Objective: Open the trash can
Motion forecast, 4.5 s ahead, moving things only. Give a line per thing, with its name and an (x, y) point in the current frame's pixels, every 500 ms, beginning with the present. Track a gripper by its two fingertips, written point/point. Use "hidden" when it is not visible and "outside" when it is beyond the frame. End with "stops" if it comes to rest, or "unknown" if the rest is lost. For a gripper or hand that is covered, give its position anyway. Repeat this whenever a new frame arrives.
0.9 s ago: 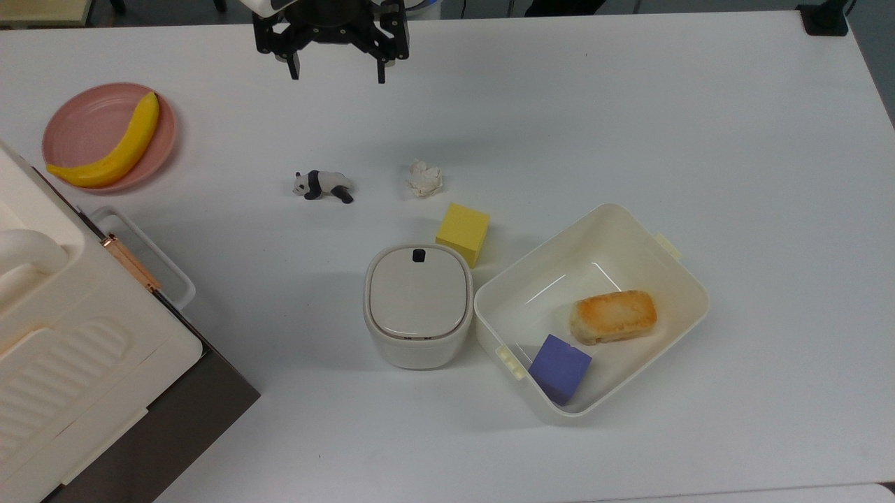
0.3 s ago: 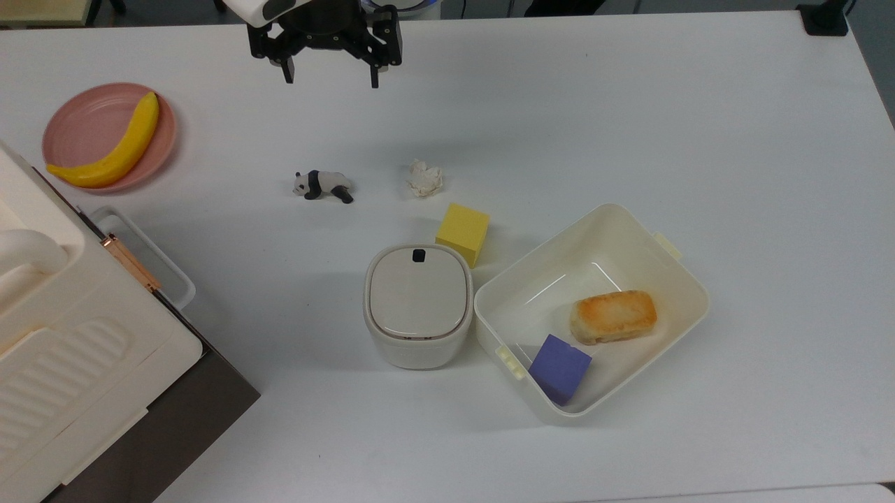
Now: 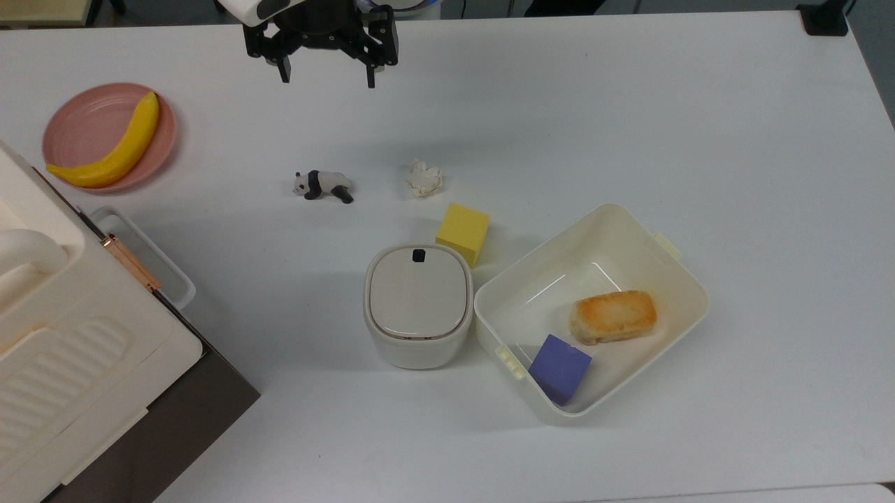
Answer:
gripper: (291, 78)/(369, 82) (291, 78)/(369, 82) (278, 77)/(355, 82) (267, 76)/(344, 82) (310, 95)/(385, 97) (346, 160)/(411, 158) (392, 229)/(395, 229) (426, 266)/(426, 266) (418, 242)/(423, 241) (345, 155)/(404, 156)

